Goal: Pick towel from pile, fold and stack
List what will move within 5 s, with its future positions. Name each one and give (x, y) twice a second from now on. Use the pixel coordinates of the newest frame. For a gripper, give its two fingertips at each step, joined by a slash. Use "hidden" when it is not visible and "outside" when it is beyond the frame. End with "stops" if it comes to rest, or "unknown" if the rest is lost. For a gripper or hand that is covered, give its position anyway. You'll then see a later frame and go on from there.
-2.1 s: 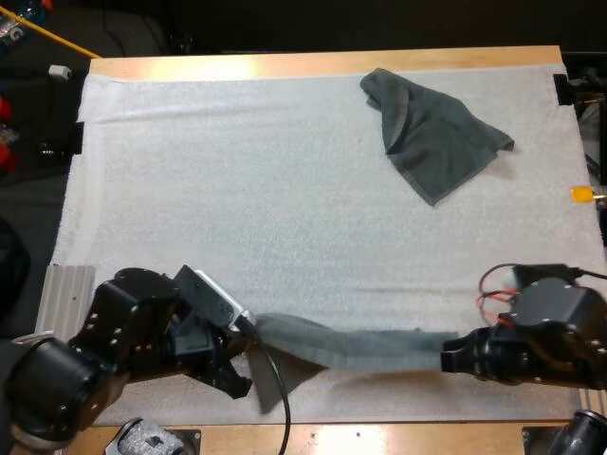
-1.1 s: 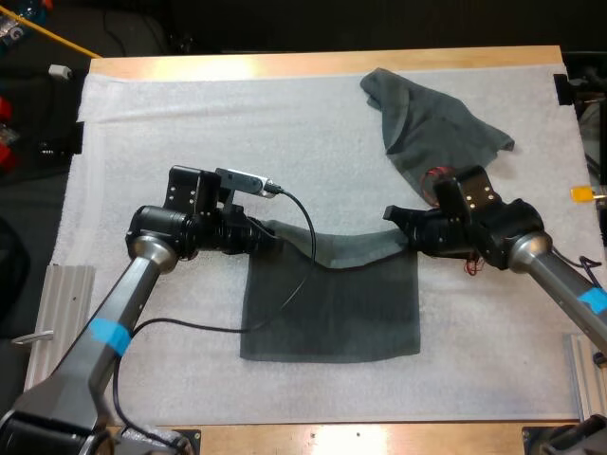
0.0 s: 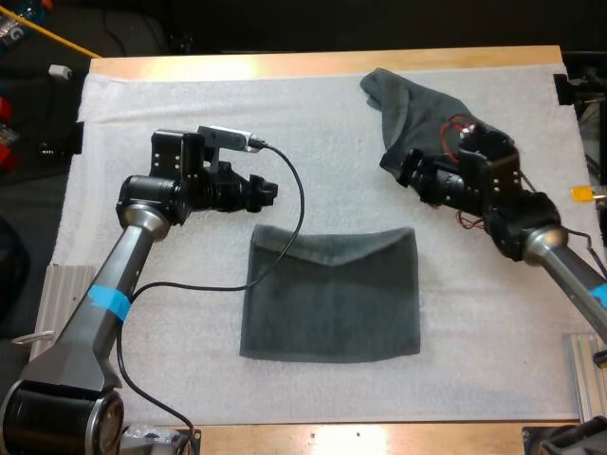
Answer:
dark green towel: (331, 297) (331, 297) (331, 298) (331, 299) (331, 296) (332, 285) (332, 280) stops
robot's left gripper: (252, 182)/(283, 182) (236, 205)/(269, 210) (222, 244)/(257, 250) (224, 268)/(258, 272) (224, 268)/(258, 272) (224, 268)/(258, 272) (224, 268)/(258, 273) (217, 267)/(251, 277) (204, 296)/(240, 307) (195, 329)/(231, 340) (201, 341)/(236, 350)
robot's right gripper: (388, 161)/(415, 165) (374, 229)/(386, 225) (371, 257)/(371, 257) (357, 266)/(357, 266) (354, 268)/(354, 268) (352, 226)/(352, 226) (369, 147)/(369, 147) (421, 174)/(421, 174) (444, 237)/(478, 223) (444, 315)/(478, 302) (420, 341)/(447, 335)

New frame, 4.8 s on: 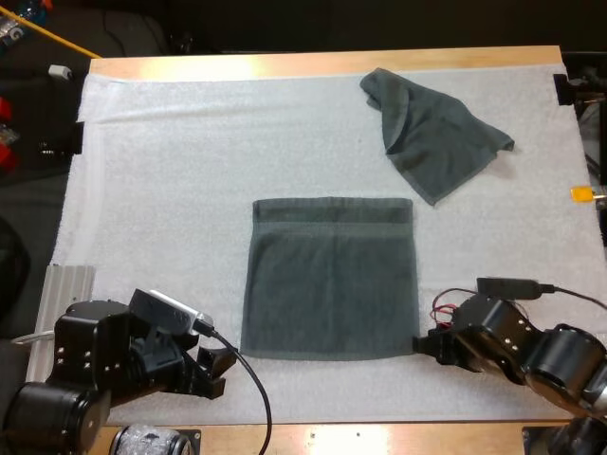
robot's left gripper: (199, 338)/(235, 348) (201, 342)/(236, 351) (201, 343)/(236, 351) (202, 337)/(237, 346) (227, 334)/(258, 336) (242, 330)/(271, 327) (257, 343)/(283, 335) (270, 345)/(270, 345) (265, 363)/(265, 363) (291, 312)/(291, 312) (294, 263)/(294, 263)
robot's right gripper: (430, 335)/(460, 327) (410, 351)/(436, 347) (404, 345)/(420, 343) (414, 344)/(415, 344) (419, 341)/(420, 341) (419, 342)/(420, 342) (419, 342)/(420, 342) (419, 342)/(421, 341) (421, 362)/(422, 362) (415, 308)/(416, 308) (418, 268)/(419, 268)

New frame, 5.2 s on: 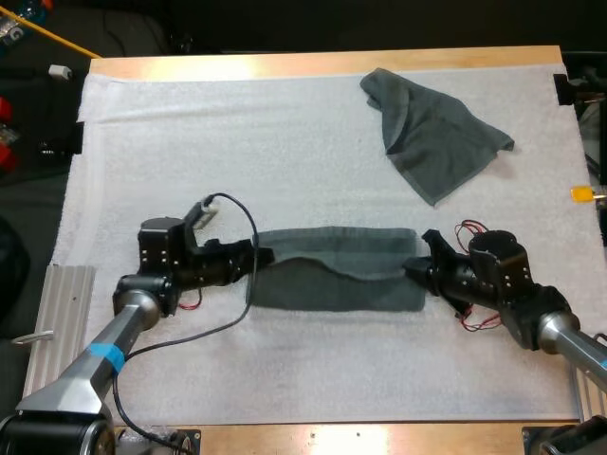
dark green towel: (337, 269) (337, 266) (337, 266) (337, 266) (337, 266) (337, 266) (337, 266) (337, 266) (335, 266) (333, 266) (355, 270)
robot's left gripper: (275, 250)/(275, 250) (274, 248)/(274, 248) (273, 241)/(282, 229) (280, 202)/(285, 194) (259, 219)/(270, 215) (227, 297)/(249, 297) (228, 315)/(252, 317) (235, 318)/(257, 320) stops
robot's right gripper: (415, 261)/(416, 262) (423, 252)/(423, 253) (410, 213)/(425, 229) (400, 228)/(420, 233) (427, 251)/(455, 249) (461, 279)/(494, 273) (452, 261)/(486, 255) (413, 258)/(441, 254) (407, 265)/(434, 264) (388, 264)/(412, 266) (406, 275)/(407, 275)

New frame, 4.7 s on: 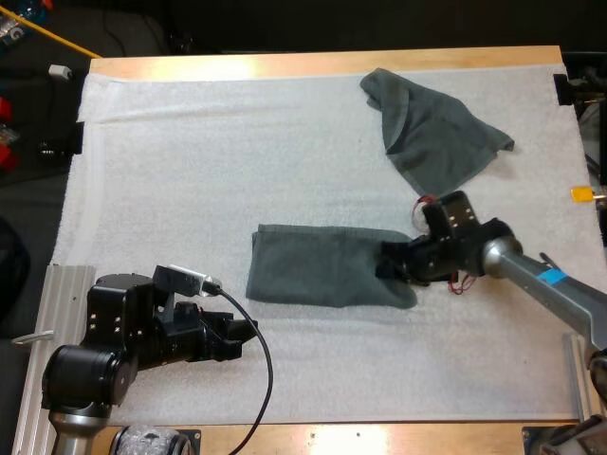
dark green towel: (332, 266) (371, 273) (368, 273) (366, 274) (360, 275) stops
robot's left gripper: (235, 319)/(257, 321) (235, 319)/(257, 321) (235, 319)/(257, 321) (241, 321)/(261, 324) (241, 321)/(261, 324) (241, 321)/(261, 324) (241, 321)/(261, 324) (241, 321)/(261, 324) (240, 317)/(263, 322) (245, 289)/(275, 289) (286, 272)/(315, 268)
robot's right gripper: (382, 271)/(396, 271) (445, 272)/(447, 271) (429, 262)/(431, 261) (360, 271)/(362, 270) (330, 275)/(365, 269) (301, 299)/(331, 290) (312, 288)/(344, 276) (373, 288)/(411, 269) (438, 303)/(481, 283) (445, 301)/(489, 282) (445, 301)/(489, 282)

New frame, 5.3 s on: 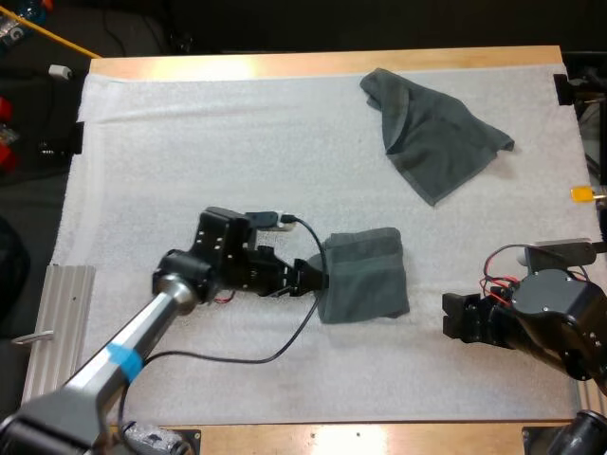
dark green towel: (359, 276) (359, 276) (359, 276) (362, 275) (346, 274) (256, 267) (166, 260) stops
robot's left gripper: (306, 278)/(334, 272) (315, 272)/(343, 261) (317, 279)/(348, 267) (355, 283)/(385, 276) (341, 272)/(344, 272) (222, 256)/(225, 256) (153, 258)/(156, 258) (127, 238)/(165, 233) (138, 245)/(176, 238) (156, 273)/(191, 266) (154, 234)/(189, 226)

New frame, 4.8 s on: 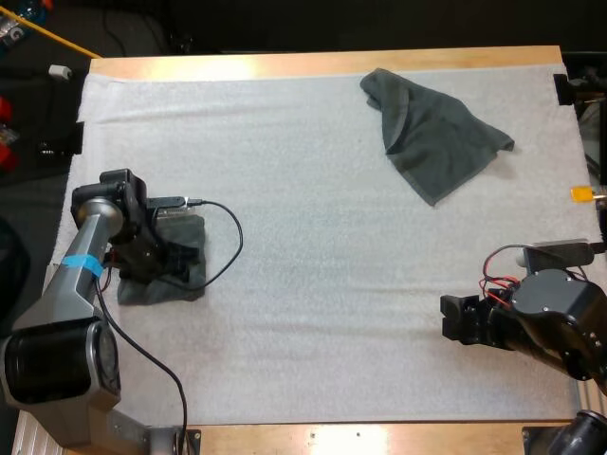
robot's left gripper: (155, 269)/(190, 261) (155, 217)/(189, 208) (160, 226)/(192, 215) (129, 195)/(167, 185) (118, 216)/(160, 205) (121, 223)/(164, 215) (138, 236)/(181, 231) (112, 259)/(161, 258) (83, 355)/(141, 360) (81, 433)/(141, 440) (101, 410)/(156, 416)
robot's right gripper: (443, 304)/(486, 284) (443, 304)/(486, 284) (443, 304)/(486, 284) (439, 299)/(482, 279) (442, 248)/(488, 230) (522, 213)/(574, 206) (594, 227)/outside outside outside outside outside

